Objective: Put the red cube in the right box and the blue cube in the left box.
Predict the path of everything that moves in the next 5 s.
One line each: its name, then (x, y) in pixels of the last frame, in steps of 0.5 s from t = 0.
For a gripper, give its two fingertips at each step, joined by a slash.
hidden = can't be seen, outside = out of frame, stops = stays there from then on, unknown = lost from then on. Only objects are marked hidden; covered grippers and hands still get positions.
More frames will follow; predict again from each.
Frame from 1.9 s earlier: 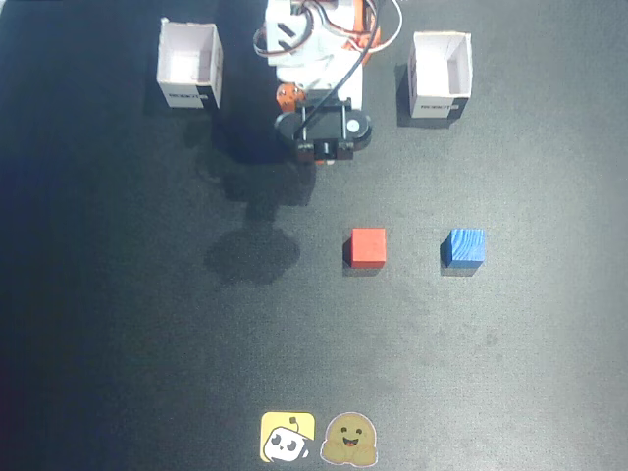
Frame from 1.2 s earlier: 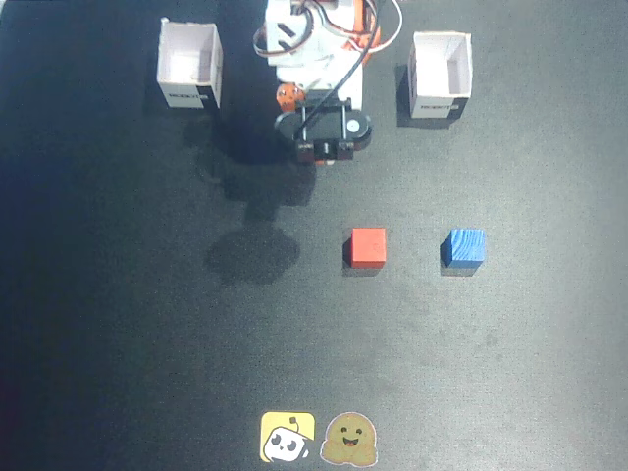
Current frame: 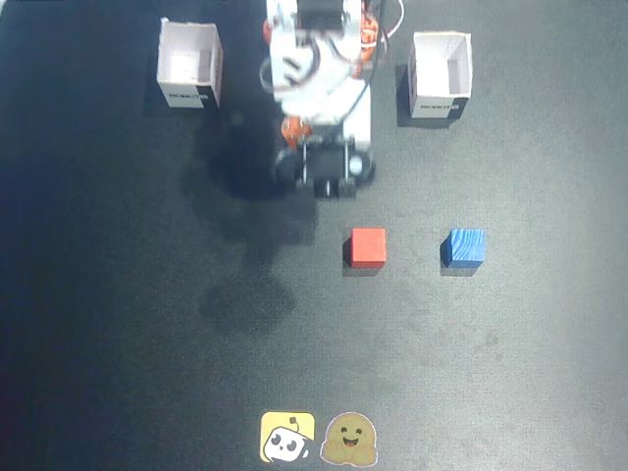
red cube: (368, 247) (368, 247) (368, 247) (368, 247) (369, 247) (340, 231) (293, 192) (242, 135) (192, 77) (180, 58) (187, 58)
gripper: (335, 194)/(335, 194) (374, 229)/(348, 229) (385, 247)/(341, 247) (390, 257)/(345, 255) (392, 261)/(365, 260) (366, 250)/(338, 249) (301, 225)/(273, 218) (225, 167)/(201, 151) (192, 101)/(174, 80) (175, 71)/(164, 46) (170, 68)/(156, 32)

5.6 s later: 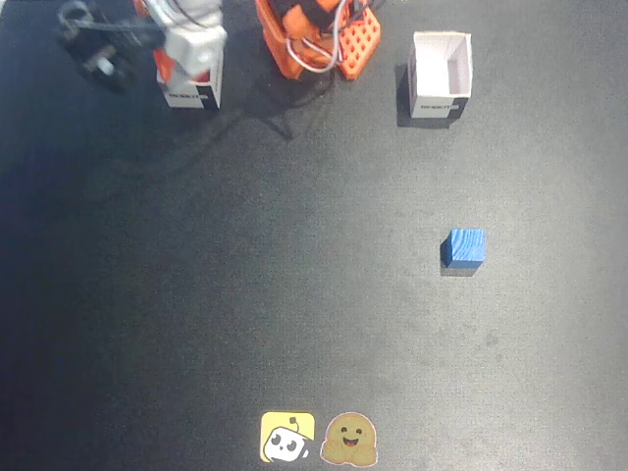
gripper: (175, 93)/(174, 92) (265, 141)/(265, 141) (326, 150)/(326, 150) (342, 160)/(342, 160) (384, 174)/(384, 174) (426, 223)/(426, 223) (450, 248)/(428, 248) (472, 244)/(437, 244) (490, 241)/(448, 240) (490, 242)/(448, 240) (488, 252)/(446, 251)

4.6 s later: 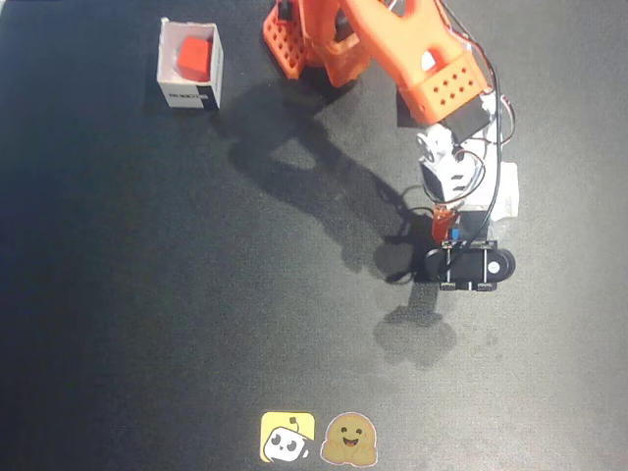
blue cube: (465, 248) (466, 248) (463, 242) (450, 225) (445, 188) (455, 144) (463, 97) (452, 59) (449, 62) (444, 71) hidden
gripper: (489, 242)/(448, 241) (489, 254)/(447, 253) (490, 257)/(463, 256) (470, 232)/(442, 231) (457, 195)/(429, 197) (466, 148)/(438, 155) (472, 98)/(446, 108) (455, 63)/(430, 75) (454, 66)/(429, 78) (463, 69)/(434, 83) (460, 67)/(450, 72)

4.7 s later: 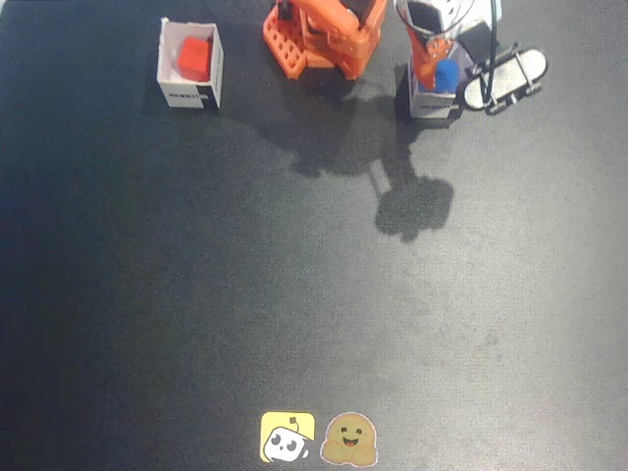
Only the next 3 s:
gripper: (463, 68)/(429, 85) (455, 76)/(455, 76) (425, 135)/(425, 135) (353, 175)/(353, 175) (340, 164)/(340, 164) (324, 162)/(324, 162) (324, 162)/(324, 162)

